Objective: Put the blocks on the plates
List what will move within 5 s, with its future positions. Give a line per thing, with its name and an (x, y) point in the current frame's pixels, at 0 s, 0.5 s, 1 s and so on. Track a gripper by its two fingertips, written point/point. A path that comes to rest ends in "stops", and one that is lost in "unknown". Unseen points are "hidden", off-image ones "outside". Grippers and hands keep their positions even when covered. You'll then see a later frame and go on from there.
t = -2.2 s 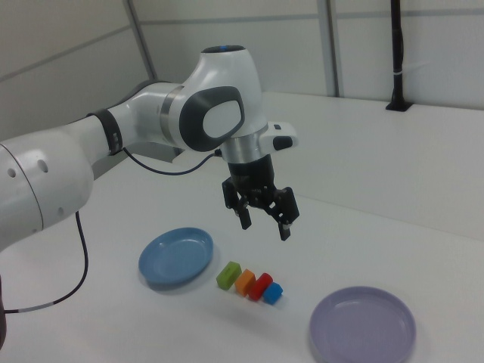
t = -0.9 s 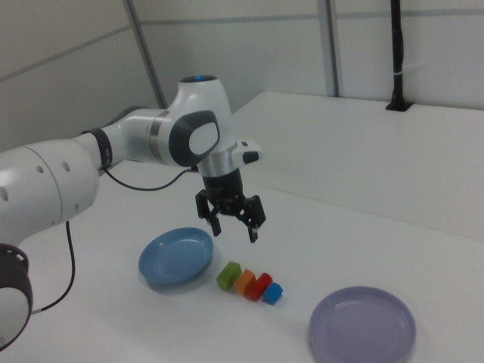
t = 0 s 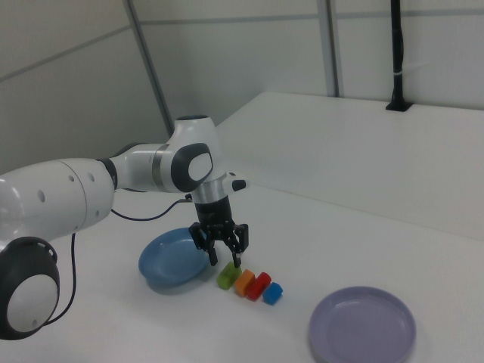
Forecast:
green block: (228, 275) (227, 276) (227, 276) (215, 270) (194, 260) (174, 250) (175, 253) stops
gripper: (238, 266)/(216, 265) (242, 273)/(220, 272) (241, 276)/(219, 275) (236, 275)/(224, 274) (217, 244)/(206, 244) (182, 250)/(171, 251) (184, 254)/(172, 255) (193, 235)/(164, 236) (240, 250)/(212, 246) (254, 275)/(231, 270) (259, 282)/(236, 277)

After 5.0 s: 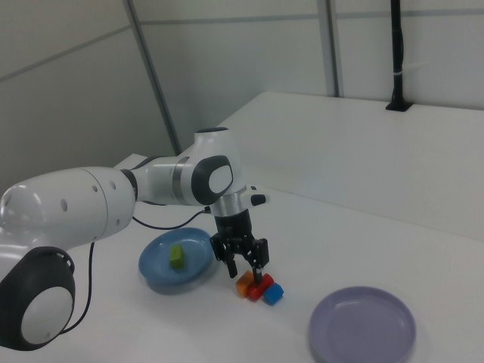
orange block: (246, 284) (245, 283) (244, 283) (242, 283) (239, 273) (236, 257) (223, 252) (208, 250) (197, 249) stops
blue block: (273, 293) (273, 293) (273, 293) (281, 301) (285, 305) stops
gripper: (259, 282)/(236, 277) (260, 286)/(236, 282) (255, 282)/(232, 279) (250, 284)/(227, 281) (246, 287)/(228, 285) (246, 271)/(235, 270) (206, 240)/(195, 240) (199, 249)/(188, 250) (203, 243)/(184, 243) (229, 236)/(200, 234) (271, 278)/(241, 272)

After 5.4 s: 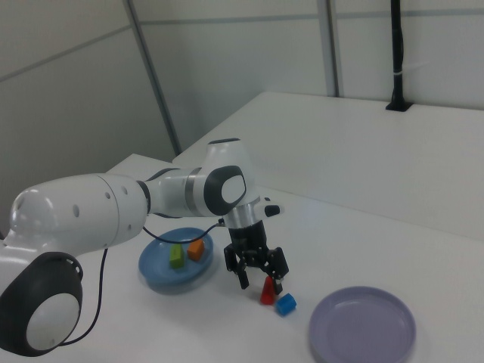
red cylinder block: (269, 290) (267, 291) (293, 298) (325, 307) (347, 314) (349, 315) stops
blue block: (285, 305) (285, 305) (285, 305) (285, 305) (285, 305) (285, 305) (285, 305) (285, 305) (288, 299) (294, 288) (300, 277)
gripper: (278, 293)/(248, 288) (275, 299)/(255, 297) (272, 289)/(260, 288) (310, 287)/(297, 284) (356, 327)/(343, 322) (363, 324)/(338, 315) (325, 289)/(292, 276) (293, 292)/(268, 276) (295, 311)/(271, 297) (293, 309)/(281, 303) (310, 283)/(300, 277)

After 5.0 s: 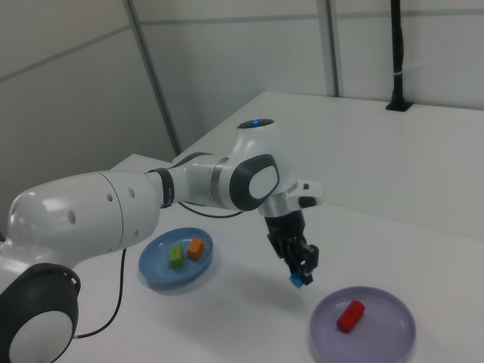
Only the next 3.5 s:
red cylinder block: (351, 316) (351, 315) (356, 319) (362, 325) (363, 326) stops
blue block: (300, 277) (325, 295) (340, 308) (345, 312) stops
gripper: (310, 283)/(300, 277) (342, 299)/(330, 292) (347, 310)/(335, 303) (363, 310)/(334, 294) (350, 281)/(320, 263) (300, 241)/(270, 227) (269, 232)/(240, 219) (254, 231)/(225, 220)

